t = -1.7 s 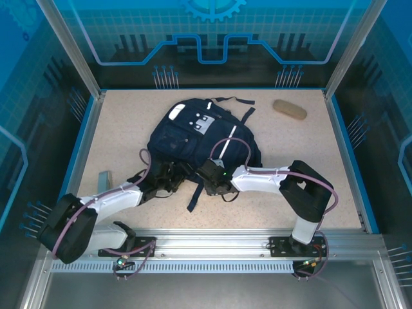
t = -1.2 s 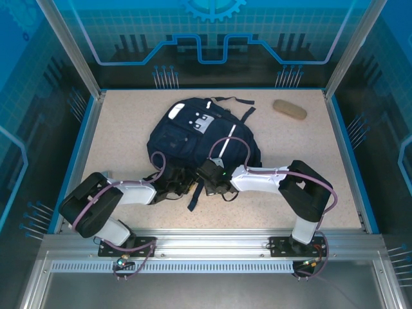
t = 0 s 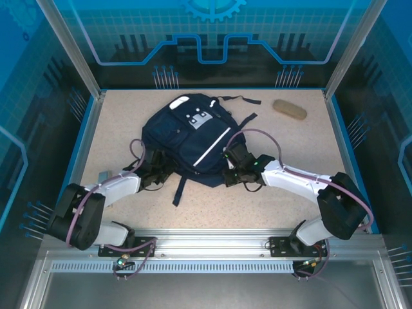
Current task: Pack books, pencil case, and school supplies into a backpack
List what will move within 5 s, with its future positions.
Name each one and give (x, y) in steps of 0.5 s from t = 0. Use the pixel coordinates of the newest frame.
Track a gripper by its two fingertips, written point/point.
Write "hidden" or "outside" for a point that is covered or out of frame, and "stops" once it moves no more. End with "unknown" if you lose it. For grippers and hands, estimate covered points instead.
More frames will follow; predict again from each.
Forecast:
navy blue backpack: (194, 138) (189, 137) (183, 137) (184, 137) (183, 138) (181, 141) (180, 142) (178, 143) stops
left gripper: (176, 165)/(174, 169) (173, 166)/(168, 176) (171, 168)/(163, 183) (171, 170)/(167, 177) (167, 169)/(164, 173) (161, 166)/(159, 171) (161, 170)/(158, 174) (161, 173)/(158, 178) (160, 175)/(157, 180) stops
right gripper: (224, 175)/(225, 180) (202, 173)/(205, 180) (181, 171)/(185, 180) (204, 167)/(206, 172) (207, 169)/(209, 175) (195, 177)/(199, 187) (192, 177)/(195, 187) (189, 178)/(192, 187) (199, 169)/(202, 176) (213, 153)/(215, 158) (214, 145)/(216, 151)

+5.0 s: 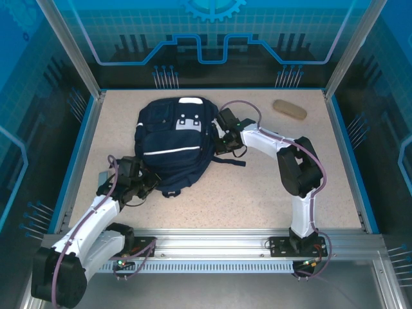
navy blue backpack: (176, 144) (178, 144) (179, 144) (180, 145) (180, 148) (180, 151) (180, 152) stops
left gripper: (160, 178)/(158, 182) (180, 174)/(177, 177) (199, 170)/(197, 172) (204, 169)/(202, 170) (200, 170)/(197, 171) (195, 171)/(192, 172) (193, 171)/(191, 173) (194, 172)/(191, 173) (195, 172)/(192, 173) (196, 172)/(194, 173) (194, 174)/(191, 176)
right gripper: (214, 145)/(216, 151) (225, 144)/(226, 149) (236, 142)/(236, 147) (235, 140)/(235, 145) (226, 136)/(226, 143) (218, 133)/(218, 141) (213, 131)/(213, 139) (211, 131)/(212, 137) (211, 133)/(211, 138) (212, 142)/(213, 147) (208, 131)/(209, 137)

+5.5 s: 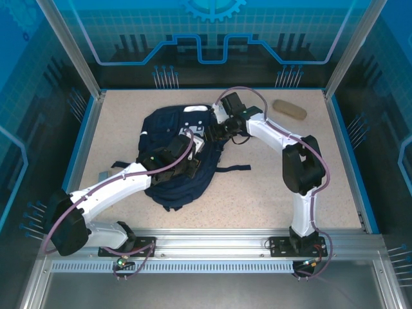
navy blue backpack: (182, 154) (184, 154) (187, 154) (186, 154) (187, 153) (187, 151) (187, 149) (186, 148) (184, 148) (178, 147) (173, 145)
left gripper: (194, 175)/(191, 176) (195, 175)/(192, 176) (197, 175)/(195, 176) (199, 175)/(197, 176) (202, 170)/(199, 173) (204, 165)/(201, 168) (202, 163)/(199, 166) (198, 165)/(196, 167) (195, 166)/(193, 168) (191, 166)/(188, 169) (187, 166)/(184, 170)
right gripper: (205, 133)/(207, 139) (210, 134)/(211, 138) (214, 136)/(215, 140) (216, 142)/(217, 147) (212, 154)/(213, 159) (207, 166)/(209, 169) (211, 158)/(211, 162) (209, 145)/(207, 149) (199, 143)/(198, 147) (193, 144)/(191, 148) (186, 144)/(184, 148)

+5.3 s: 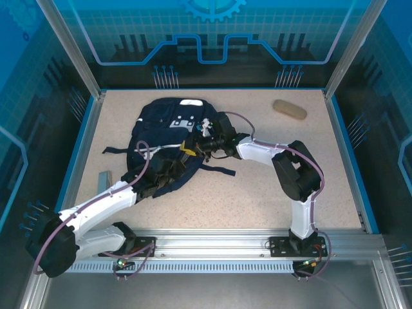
navy blue backpack: (169, 144) (169, 144) (169, 144) (172, 144) (179, 143) (186, 143) (189, 142) (189, 142) (190, 143) (197, 142) (203, 142)
left gripper: (184, 167)/(182, 170) (182, 171)/(180, 174) (183, 172)/(180, 175) (186, 171)/(184, 176) (193, 167)/(191, 177) (201, 164)/(197, 177) (199, 165)/(197, 175) (194, 169)/(192, 172) (189, 173)/(187, 176) (173, 169)/(171, 173) (176, 163)/(175, 168)
right gripper: (182, 145)/(180, 149) (182, 145)/(180, 149) (182, 146)/(180, 150) (185, 146)/(183, 150) (192, 147)/(191, 151) (200, 148)/(198, 152) (203, 148)/(201, 152) (204, 148)/(202, 152) (207, 147)/(205, 151) (216, 143)/(214, 147) (218, 136)/(216, 140)

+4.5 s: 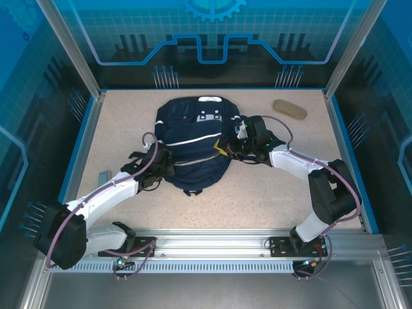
navy blue backpack: (197, 142) (203, 142) (205, 143) stops
tan oblong glasses case: (290, 109) (290, 109) (290, 109) (290, 109) (290, 109) (290, 109) (290, 109) (290, 109) (286, 110) (282, 115) (272, 124)
left gripper: (173, 169)/(171, 173) (176, 163)/(175, 168) (179, 163)/(178, 172) (179, 162)/(178, 173) (172, 159)/(172, 164) (175, 151)/(177, 159) (177, 151)/(179, 160) stops
right gripper: (216, 143)/(214, 147) (218, 136)/(216, 140) (213, 144)/(211, 148) (209, 150)/(207, 154) (214, 145)/(212, 149) (241, 121)/(239, 127) (272, 101)/(269, 108) (289, 95)/(286, 101) (289, 97)/(286, 102) (285, 103)/(283, 108) (274, 113)/(272, 118)

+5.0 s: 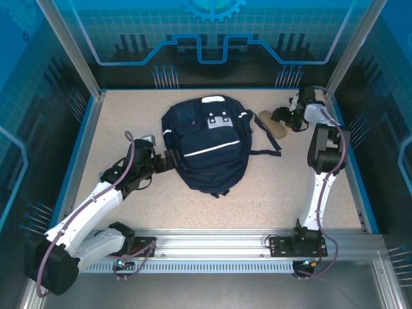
tan oblong glasses case: (272, 124) (272, 124) (272, 125) (275, 126) (270, 133) (267, 138) (267, 139) (268, 139) (264, 138) (245, 143) (230, 147)
left gripper: (178, 154)/(180, 162) (178, 154)/(180, 162) (178, 154)/(181, 162) (181, 154)/(183, 162) (203, 160)/(201, 166) (220, 166)/(216, 169) (221, 166)/(216, 170) (219, 164)/(215, 167) (216, 156)/(212, 159) (215, 152)/(212, 154) (215, 149)/(212, 151)
right gripper: (274, 113)/(272, 118) (261, 113)/(261, 121) (263, 117)/(264, 127) (267, 118)/(269, 127) (263, 126)/(264, 134) (260, 131)/(261, 140) (261, 132)/(261, 140) (261, 132)/(262, 141) (258, 132)/(258, 140) (238, 136)/(239, 144) (223, 140)/(223, 148)

